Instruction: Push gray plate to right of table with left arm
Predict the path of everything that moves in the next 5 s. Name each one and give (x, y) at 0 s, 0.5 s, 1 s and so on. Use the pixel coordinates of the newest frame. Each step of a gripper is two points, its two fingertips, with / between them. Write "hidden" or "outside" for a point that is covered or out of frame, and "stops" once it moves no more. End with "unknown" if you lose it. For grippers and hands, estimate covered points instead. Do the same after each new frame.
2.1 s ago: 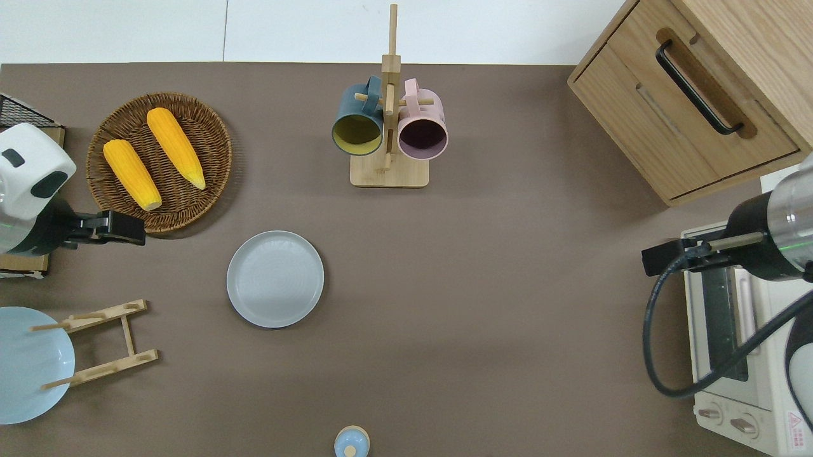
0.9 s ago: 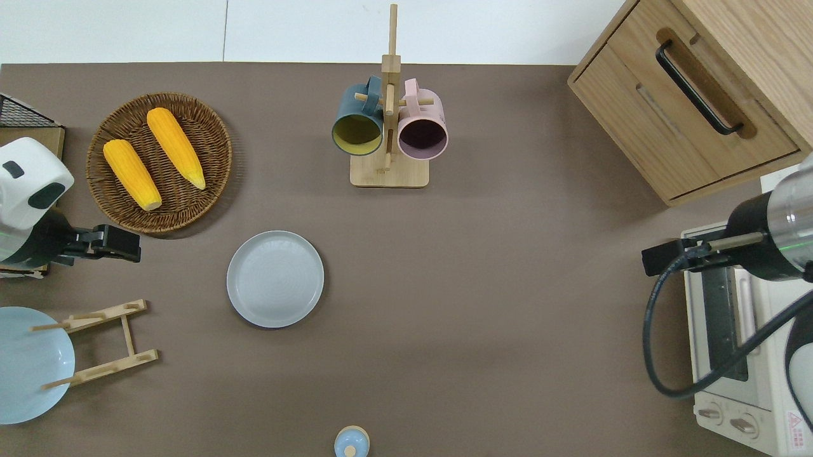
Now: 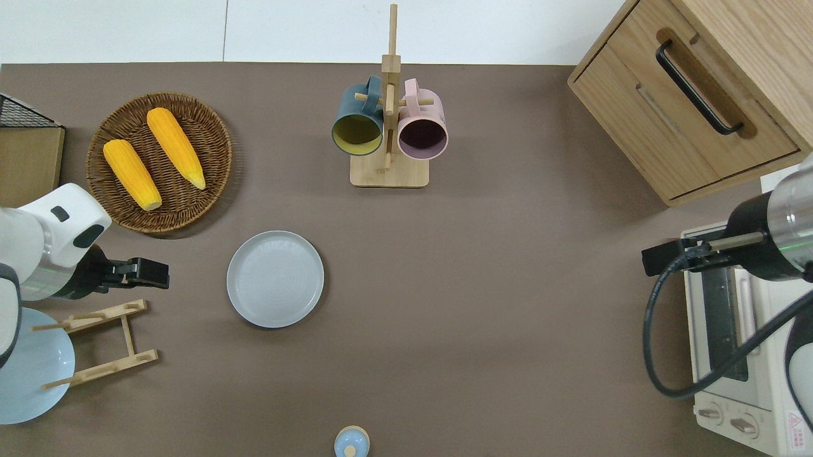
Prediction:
gray plate: (276, 278) (276, 278) (276, 278) (276, 278) (276, 278) (276, 278) (277, 278) (280, 277) (284, 280) (288, 282) (325, 285)
robot's left gripper: (166, 283)/(110, 288) (188, 304)/(134, 308) (217, 310)/(167, 317) (231, 306)/(186, 319) (247, 293)/(204, 311) (255, 292)/(216, 310) (255, 295)/(223, 310) (254, 299)/(236, 307) (246, 301)/(244, 302) (249, 301)/(248, 302) (288, 308)/(287, 309)

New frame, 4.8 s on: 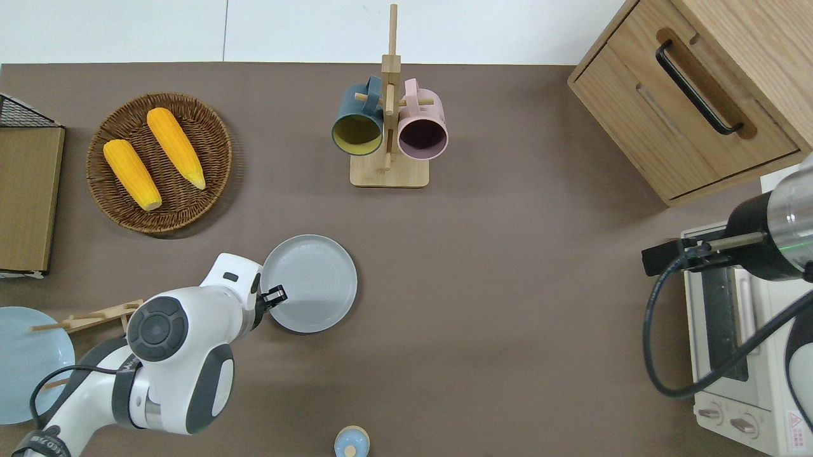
gray plate: (309, 283) (351, 288) (389, 287) (425, 284) (456, 281) (461, 281) (509, 302) (534, 310) stops
robot's left gripper: (273, 304)/(272, 305) (311, 312)/(310, 313) (358, 312)/(357, 313) (396, 307)/(395, 308) (429, 308)/(428, 308) (456, 315)/(455, 316) (476, 330)/(475, 331) (501, 335)/(500, 336) (504, 332)/(498, 336) (515, 316)/(481, 338) (502, 307)/(462, 332)

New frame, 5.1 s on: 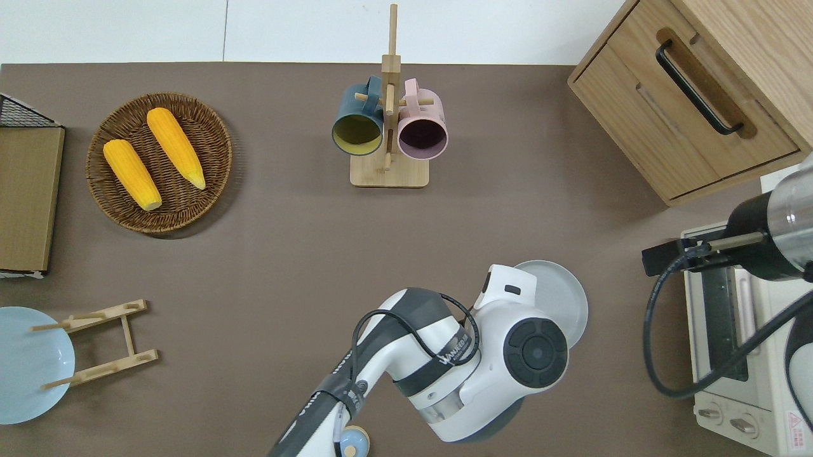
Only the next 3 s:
robot's left gripper: (486, 303)/(444, 326) (422, 271)/(371, 292) (327, 260)/(266, 277) (227, 255)/(159, 269) (179, 254)/(112, 263) (173, 272)/(107, 279) (170, 278)/(105, 286)

